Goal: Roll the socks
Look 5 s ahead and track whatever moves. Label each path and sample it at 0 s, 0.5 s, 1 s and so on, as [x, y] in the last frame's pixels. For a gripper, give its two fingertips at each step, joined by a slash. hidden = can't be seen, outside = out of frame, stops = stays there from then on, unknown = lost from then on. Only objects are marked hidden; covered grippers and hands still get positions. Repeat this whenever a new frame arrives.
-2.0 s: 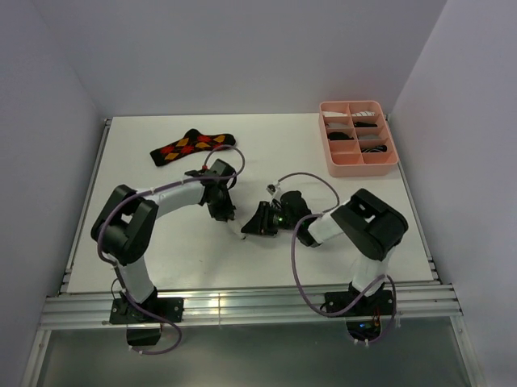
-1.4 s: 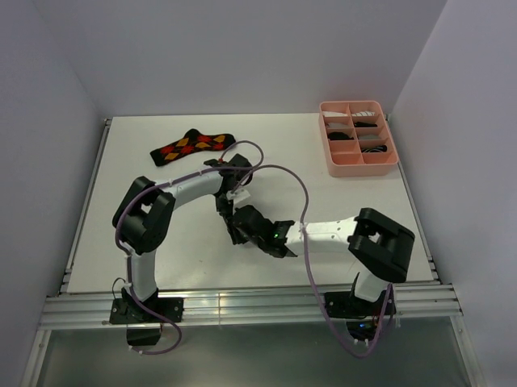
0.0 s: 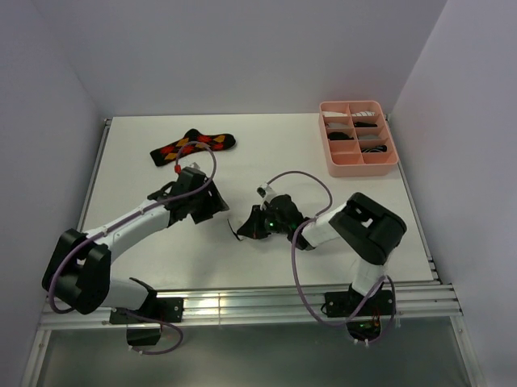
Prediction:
robot's left gripper: [213, 215]/[227, 207] [224, 225]/[236, 218] [231, 221]/[231, 221] [229, 216]/[229, 216] [230, 218]/[230, 218] [228, 221]/[228, 221] [227, 221]/[230, 220] [211, 200]/[225, 195] [213, 229]/[224, 220] [221, 224]/[230, 216] [226, 224]/[230, 221]
robot's right gripper: [239, 232]/[239, 232] [238, 234]/[238, 234] [240, 233]/[241, 233] [233, 230]/[243, 225] [224, 235]/[235, 227] [229, 233]/[239, 225] stops

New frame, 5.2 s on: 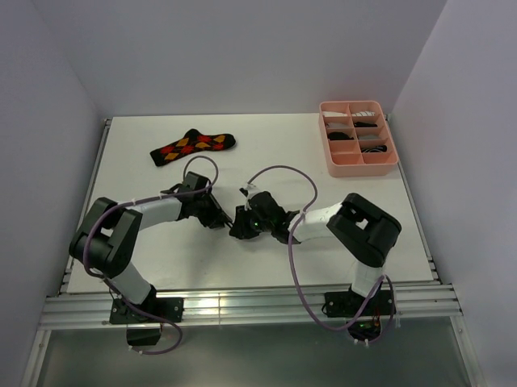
white sock with black stripes: [232, 223] [232, 223] [232, 223] [232, 223] [233, 222] [268, 206] [335, 152] [360, 159] [366, 153] [368, 154] [369, 157]
robot's left gripper: [227, 224]/[230, 221] [229, 222]/[233, 220] [229, 222]/[232, 220] [225, 223]/[229, 221] [221, 222]/[226, 219] [192, 178]/[206, 170] [137, 181]/[160, 165] [134, 191]/[160, 175] [137, 194]/[163, 178] [141, 188]/[168, 174] [141, 189]/[168, 176]
robot's right gripper: [231, 233]/[235, 232] [234, 233]/[244, 229] [229, 233]/[239, 229] [226, 233]/[235, 229] [231, 232]/[234, 231] [265, 218]/[268, 217] [333, 157]/[336, 158] [363, 161]/[365, 164] [370, 148]/[371, 151] [373, 151]/[374, 154] [373, 155]/[374, 157]

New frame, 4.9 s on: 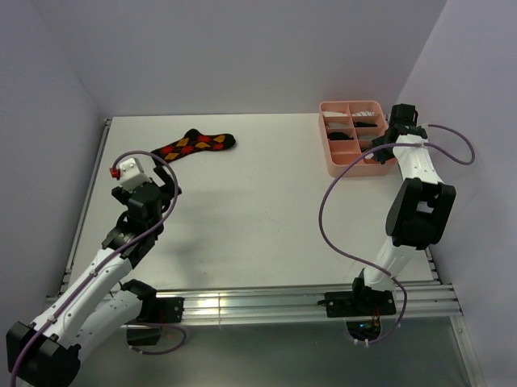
black, red and orange argyle sock: [192, 146] [192, 146] [192, 146] [192, 146] [192, 146] [192, 146] [192, 146] [192, 146] [192, 146] [203, 156] [219, 170]
robot's left gripper: [141, 189]/[168, 175] [140, 192]/[167, 178] [140, 193]/[167, 179] [141, 194]/[168, 180] [142, 193]/[169, 181] [155, 181]/[182, 171] [173, 173]/[199, 164] [187, 147]/[211, 136] [170, 139]/[191, 128] [169, 158]/[188, 145] [209, 185]/[229, 171]
robot's right gripper: [373, 154]/[374, 157] [372, 157]/[373, 160] [372, 159]/[373, 162] [374, 156]/[376, 160] [375, 152]/[379, 163] [373, 126]/[383, 144] [368, 155]/[389, 171] [352, 172]/[375, 182] [338, 187]/[361, 194] [335, 192]/[357, 198] [336, 194]/[358, 200]

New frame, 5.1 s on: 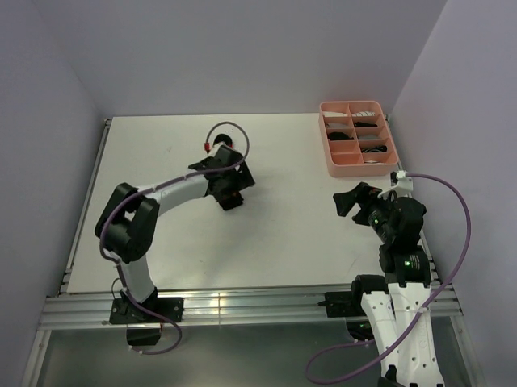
black, red and orange argyle sock: [223, 173] [225, 176] [227, 178] [228, 178] [229, 180] [230, 188] [232, 196] stops
robot's left gripper: [228, 194]/[250, 183] [216, 165]/[238, 167] [217, 183]/[234, 185] [240, 211]/[257, 210] [228, 172]/[246, 175] [222, 171]/[238, 173] [221, 194]/[238, 189] [241, 183]/[266, 186] [258, 216]/[279, 228] [261, 218]/[276, 230] [264, 216]/[275, 226]
robot's right gripper: [335, 194]/[358, 200] [330, 197]/[351, 201] [329, 198]/[348, 202] [328, 198]/[348, 203] [328, 199]/[347, 203] [328, 202]/[348, 206] [327, 205]/[346, 209] [326, 201]/[344, 207] [328, 198]/[348, 206] stops

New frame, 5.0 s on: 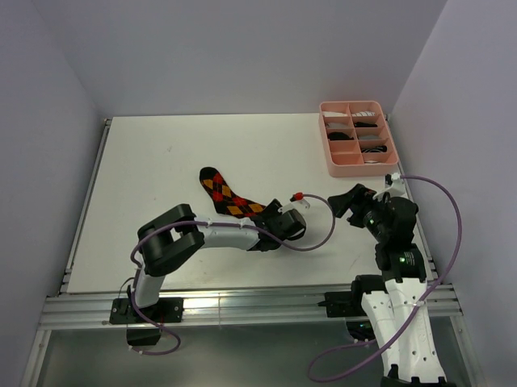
black, red and orange argyle sock: [233, 200] [232, 200] [231, 199] [227, 198] [225, 200] [224, 202] [223, 202] [221, 204] [213, 211] [213, 212] [217, 212]
robot's left gripper: [264, 216]/[275, 226] [264, 218]/[269, 222] [266, 220]/[266, 220] [251, 215]/[251, 215] [250, 221]/[250, 221] [249, 224]/[249, 224] [249, 224]/[249, 224] [248, 224]/[248, 224] [247, 223]/[247, 223] [240, 222]/[245, 219] [248, 219]/[260, 223]
robot's right gripper: [330, 198]/[349, 204] [330, 198]/[348, 205] [329, 199]/[347, 207] [316, 197]/[331, 203] [282, 202]/[293, 207] [264, 216]/[271, 220] [255, 219]/[261, 224] [251, 215]/[256, 219] [249, 216]/[250, 217] [254, 216]/[254, 216] [259, 216]/[259, 216]

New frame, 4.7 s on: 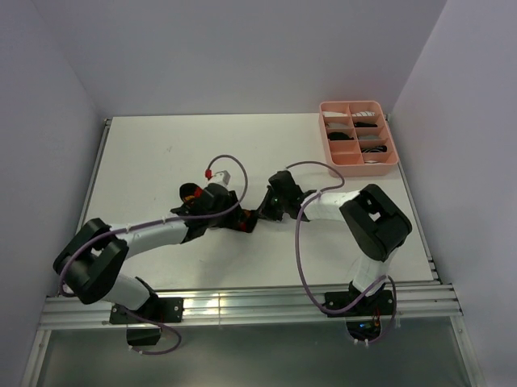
robot's left gripper: [238, 217]/[246, 216] [251, 221]/[263, 227] [252, 228]/[262, 235] [254, 224]/[264, 231] [251, 222]/[260, 229] [250, 220]/[259, 228] [247, 224]/[255, 230] [249, 232]/[249, 232] [244, 232]/[244, 232] [240, 230]/[240, 230] [234, 231]/[234, 231]
robot's right gripper: [256, 215]/[256, 215] [259, 217]/[259, 217] [257, 218]/[257, 218] [255, 219]/[255, 219] [255, 219]/[255, 219] [254, 220]/[254, 220] [254, 221]/[254, 221] [254, 221]/[254, 221] [254, 209]/[260, 213] [250, 212]/[260, 217] [243, 220]/[252, 225]

